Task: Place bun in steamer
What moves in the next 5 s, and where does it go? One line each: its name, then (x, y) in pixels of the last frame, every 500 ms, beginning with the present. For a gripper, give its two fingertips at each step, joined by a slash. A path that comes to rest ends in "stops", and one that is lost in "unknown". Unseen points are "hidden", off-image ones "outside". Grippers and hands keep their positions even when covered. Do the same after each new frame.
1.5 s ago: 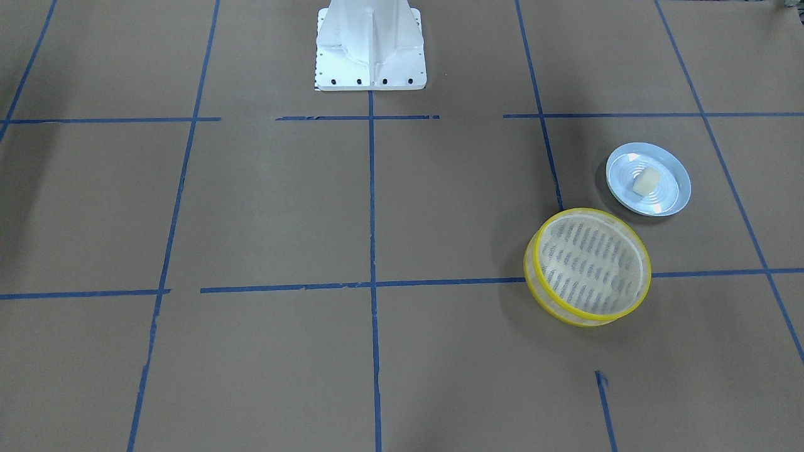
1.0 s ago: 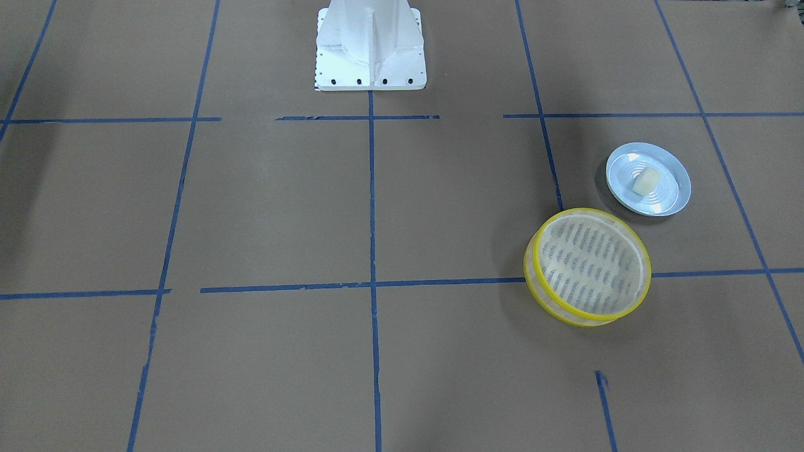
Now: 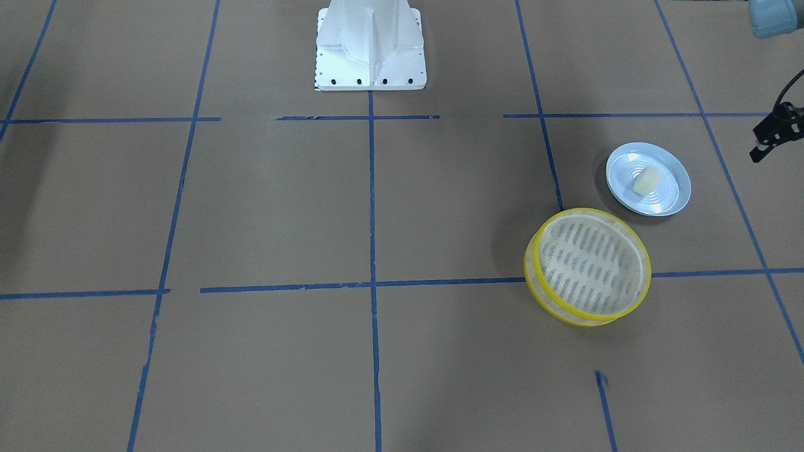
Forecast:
white bun: (646, 182) (646, 182) (646, 182) (646, 182) (646, 182) (646, 182) (646, 182) (646, 182) (650, 181) (659, 178) (668, 175)
robot's left gripper: (792, 164)/(740, 161) (740, 179)/(690, 175) (702, 177)/(658, 175) (680, 176)/(640, 174) (669, 175)/(630, 172) (666, 178)/(627, 176) (664, 181)/(625, 178) (663, 180)/(628, 178) (656, 181)/(632, 179) (647, 181)/(640, 181) (646, 176)/(638, 175)

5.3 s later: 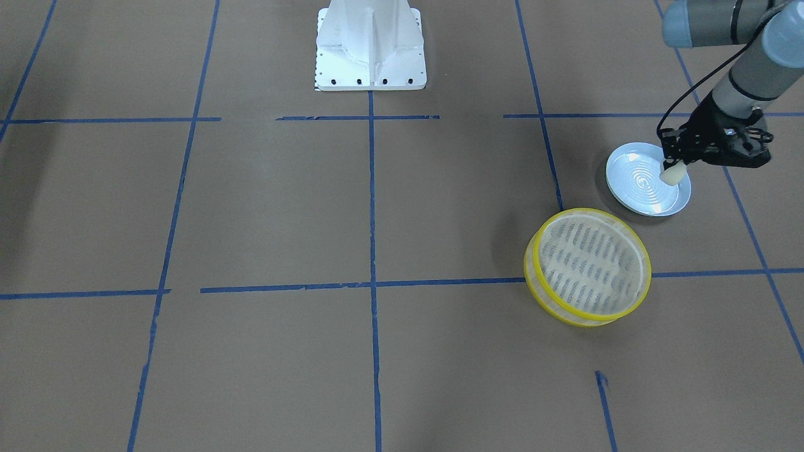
white bun: (673, 173) (643, 200) (614, 226) (593, 248) (589, 251) stops
robot's left gripper: (672, 169)/(664, 169) (687, 188)/(675, 188) (608, 223)/(597, 222) (591, 247)/(582, 247) (590, 250)/(580, 250) (595, 252)/(580, 251) (602, 252)/(574, 251) (629, 240)/(581, 237) (759, 203)/(701, 197) outside outside

